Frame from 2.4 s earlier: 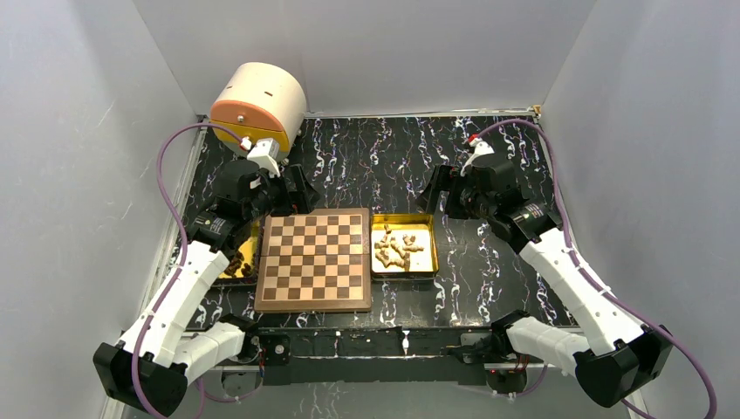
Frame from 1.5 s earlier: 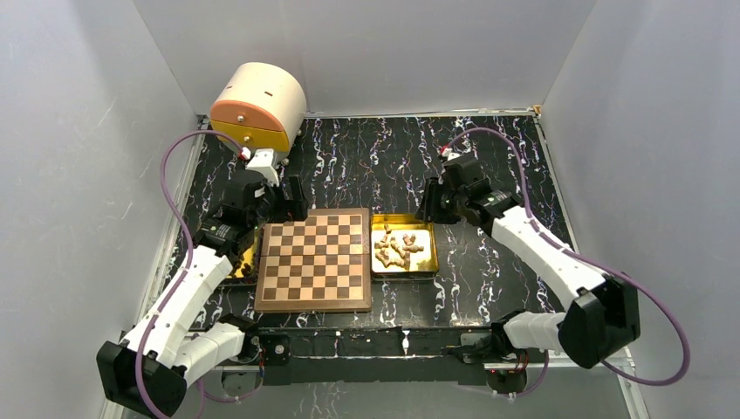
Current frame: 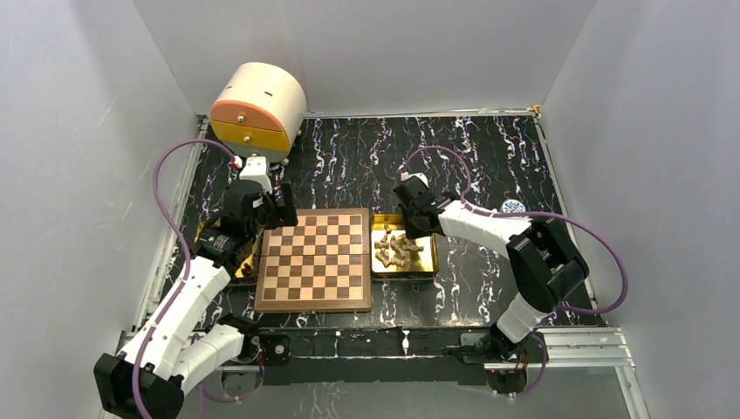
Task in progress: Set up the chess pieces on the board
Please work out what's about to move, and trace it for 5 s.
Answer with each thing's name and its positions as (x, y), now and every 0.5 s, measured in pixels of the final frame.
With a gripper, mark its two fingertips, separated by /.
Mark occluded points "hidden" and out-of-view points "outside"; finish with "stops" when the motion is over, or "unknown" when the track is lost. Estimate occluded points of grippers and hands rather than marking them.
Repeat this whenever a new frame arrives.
light wooden pawn: (406, 240) (407, 233) hidden (353, 225) stops
robot's left gripper: (260, 207)/(294, 205) (258, 206)/(292, 205) (247, 209)/(282, 205) (232, 209)/(269, 203) stops
robot's right gripper: (412, 234)/(415, 233) (406, 222)/(409, 221) (369, 209)/(371, 208) (354, 219)/(356, 218) (353, 224)/(356, 222) (350, 226)/(357, 223) (351, 224)/(362, 219) (384, 231)/(392, 228) (389, 234)/(397, 232) stops

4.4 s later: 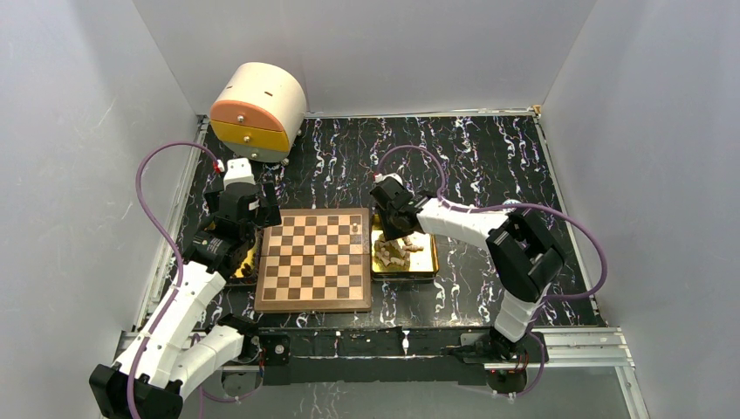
light wooden pawn: (393, 241) (393, 241) (392, 236) hidden (347, 219) (343, 222) (341, 228) stops
robot's right gripper: (389, 235)/(397, 233) (391, 237)/(395, 236) (395, 233)/(398, 232) (379, 214)/(382, 214) (353, 211)/(356, 210) (338, 219)/(343, 217) (337, 225)/(342, 223) stops

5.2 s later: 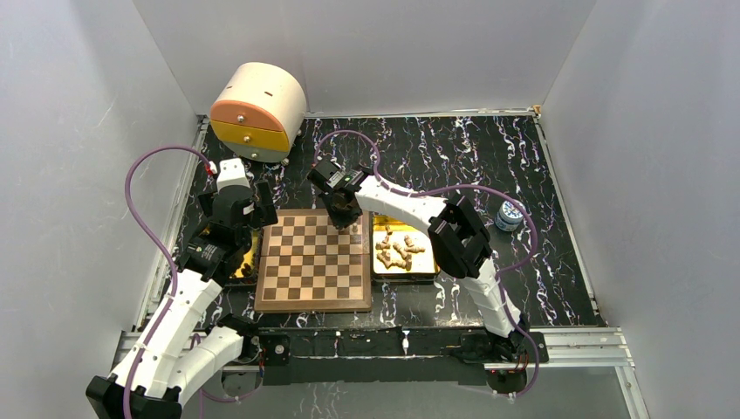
robot's left gripper: (228, 209)/(265, 202) (228, 209)/(265, 202) (228, 209)/(265, 202) (228, 209)/(265, 202) (239, 207)/(275, 201) (303, 194)/(321, 195) (373, 211)/(383, 218) (380, 221)/(384, 231) (381, 234)/(384, 242) (380, 240)/(382, 247) (379, 244)/(380, 247)
robot's right gripper: (342, 227)/(344, 226) (344, 228)/(346, 227) (344, 229)/(347, 228) (341, 231)/(349, 227) (350, 222)/(358, 219) (402, 240)/(409, 238) (434, 230)/(440, 230) (447, 220)/(453, 221) (457, 214)/(463, 215) stops

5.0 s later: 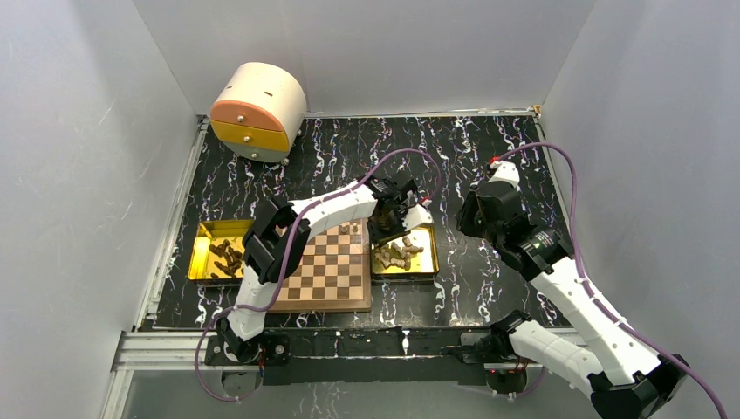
light wooden pawn: (379, 245) (379, 240) hidden hidden (324, 222) (329, 228) stops
robot's left gripper: (379, 244)/(380, 247) (383, 240)/(384, 243) (376, 222)/(378, 225) (329, 209)/(332, 210) (323, 221)/(326, 222) (328, 228)/(331, 229) (330, 227)/(333, 228) (331, 226)/(334, 227) (332, 226)/(335, 227) (332, 226)/(336, 227) (328, 217)/(335, 219)
robot's right gripper: (457, 214)/(464, 215) (455, 216)/(461, 217) (455, 217)/(461, 218) (446, 223)/(453, 224) (435, 229)/(441, 230) (434, 229)/(440, 229) (433, 227)/(440, 228) (433, 227)/(439, 228) (432, 229)/(439, 230) (432, 229)/(439, 230) (426, 233)/(432, 233)

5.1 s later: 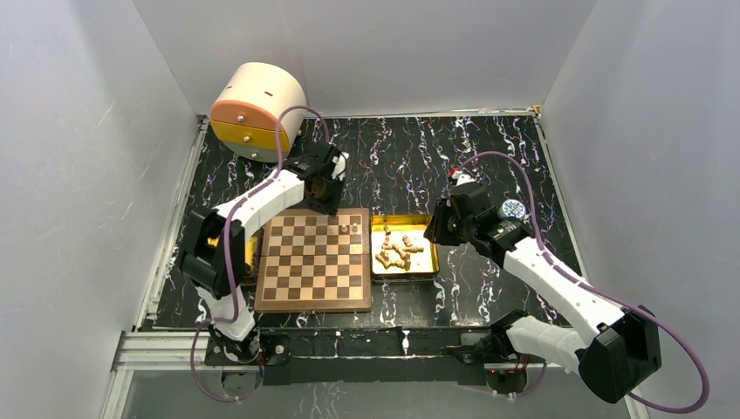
tall light wooden chess piece: (407, 258) (407, 258) (407, 258) (407, 258) (407, 258) (407, 258) (407, 256) (406, 248) (404, 238) (394, 232) (353, 226)
robot's left gripper: (327, 212)/(334, 214) (311, 187)/(327, 188) (301, 203)/(318, 205) (297, 200)/(315, 203) (297, 201)/(315, 204) (296, 200)/(314, 204) (295, 200)/(313, 204) (294, 200)/(312, 203) (305, 200)/(322, 202) (306, 199)/(322, 198) (242, 190)/(266, 185)
robot's right gripper: (425, 233)/(431, 234) (406, 248)/(412, 248) (401, 252)/(408, 252) (400, 246)/(408, 245) (404, 249)/(411, 248) (404, 250)/(411, 249) (406, 252)/(410, 252) (405, 239)/(408, 239) (405, 230)/(408, 230) (392, 224)/(395, 223) (344, 215)/(346, 215)

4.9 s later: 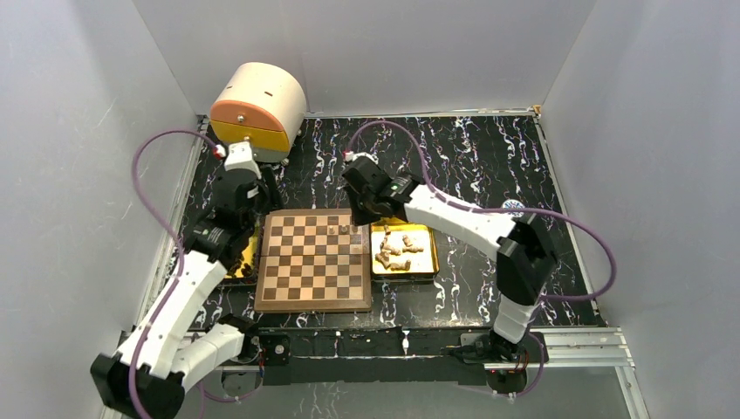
tall light wooden chess piece: (358, 227) (333, 221) (321, 217) (329, 214) (331, 214) stops
robot's left gripper: (254, 192)/(276, 188) (224, 197)/(249, 191) stops
robot's right gripper: (355, 220)/(357, 219) (318, 211)/(321, 209) (314, 209)/(317, 207) (326, 209)/(329, 208) (329, 212)/(333, 211) stops

